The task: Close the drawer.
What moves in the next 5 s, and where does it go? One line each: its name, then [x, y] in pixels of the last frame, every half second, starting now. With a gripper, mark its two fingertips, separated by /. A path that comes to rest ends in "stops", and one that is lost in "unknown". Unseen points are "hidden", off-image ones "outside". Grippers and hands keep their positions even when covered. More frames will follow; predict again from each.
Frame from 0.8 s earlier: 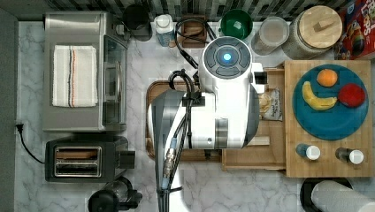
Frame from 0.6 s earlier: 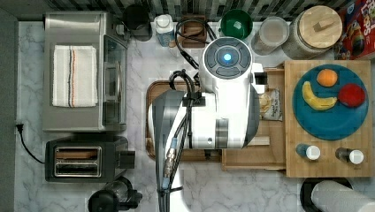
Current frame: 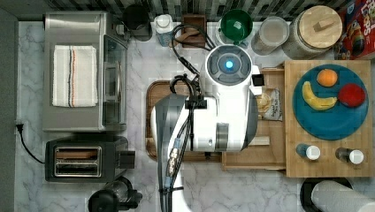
wooden drawer with black handle: [252, 118] [252, 118] [252, 118] [252, 118] [252, 118] [253, 118] [258, 118] [269, 118] [288, 118] [308, 118] [312, 118]
bag of potato chips: [256, 105] [256, 105] [256, 105] [256, 105] [256, 105] [257, 105] [262, 105] [272, 105] [291, 105] hidden hidden
small pale wooden block: [253, 141] [253, 141] [253, 141] [253, 141] [253, 141] [254, 141] [259, 141] [270, 141] [288, 141] hidden hidden
gripper: [220, 102]/[210, 94] [219, 107]/[192, 97] [188, 102]/[171, 102] [181, 104]/[177, 105] [194, 113]/[189, 114] [200, 119]/[195, 120] [209, 114]/[205, 115] [220, 111]/[215, 113] [241, 112]/[236, 114] [267, 113]/[263, 114] [266, 111]/[261, 112]

